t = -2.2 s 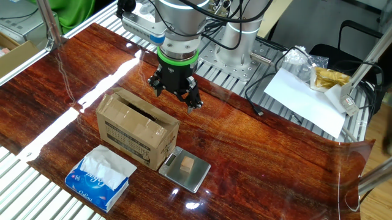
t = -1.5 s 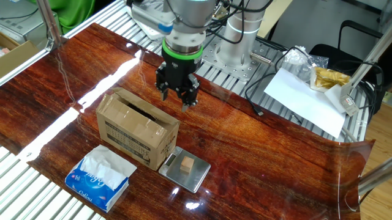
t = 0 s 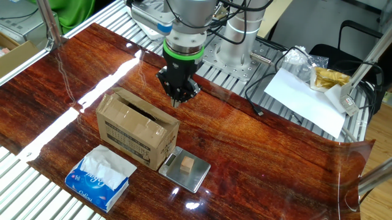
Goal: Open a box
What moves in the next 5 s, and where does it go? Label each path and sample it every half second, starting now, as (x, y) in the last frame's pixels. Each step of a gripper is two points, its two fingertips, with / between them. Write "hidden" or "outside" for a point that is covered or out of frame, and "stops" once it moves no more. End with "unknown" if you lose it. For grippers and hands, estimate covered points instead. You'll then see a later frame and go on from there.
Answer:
gripper: (176, 105)/(176, 105) (177, 106)/(177, 106) (171, 108)/(171, 108) (165, 111)/(165, 111) (159, 116)/(159, 116) (154, 120)/(154, 120) (152, 124)/(152, 124) (153, 128)/(153, 128) (153, 133)/(153, 133) stops

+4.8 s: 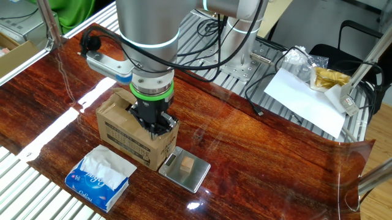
gripper: (155, 137)/(155, 137) (156, 132)/(156, 132) (157, 125)/(157, 125) (158, 119)/(158, 119) (163, 110)/(163, 110) (168, 105)/(168, 105) (171, 103)/(171, 103) (172, 103)/(172, 103) (172, 106)/(172, 106) (172, 108)/(172, 108) (172, 109)/(172, 109)

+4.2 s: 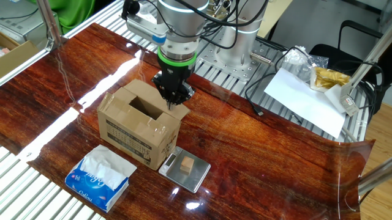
gripper: (172, 107)/(172, 107) (172, 108)/(172, 108) (172, 109)/(172, 109) (172, 106)/(172, 106) (170, 104)/(170, 104) (166, 106)/(166, 106) (163, 110)/(163, 110) (157, 115)/(157, 115) (151, 120)/(151, 120) (147, 125)/(147, 125) (144, 130)/(144, 130)

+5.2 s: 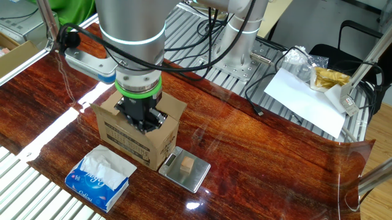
gripper: (143, 133)/(143, 133) (140, 136)/(140, 136) (141, 137)/(141, 137) (142, 142)/(142, 142) (143, 144)/(143, 144) stops

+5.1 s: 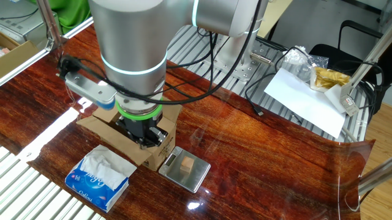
gripper: (144, 146)/(144, 146) (145, 146)/(145, 146) (144, 143)/(144, 143) (135, 144)/(135, 144) (132, 151)/(132, 151) (132, 156)/(132, 156) (131, 157)/(131, 157) (131, 151)/(131, 151) (131, 140)/(131, 140) (135, 136)/(135, 136) (137, 132)/(137, 132)

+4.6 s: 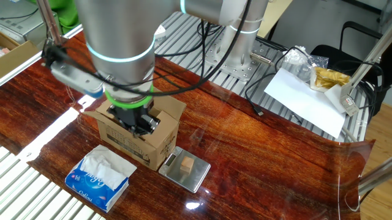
gripper: (137, 134)/(137, 134) (137, 132)/(137, 132) (138, 128)/(138, 128) (142, 126)/(142, 126) (144, 128)/(144, 128) (148, 128)/(148, 128) (144, 129)/(144, 129) (139, 129)/(139, 129) stops

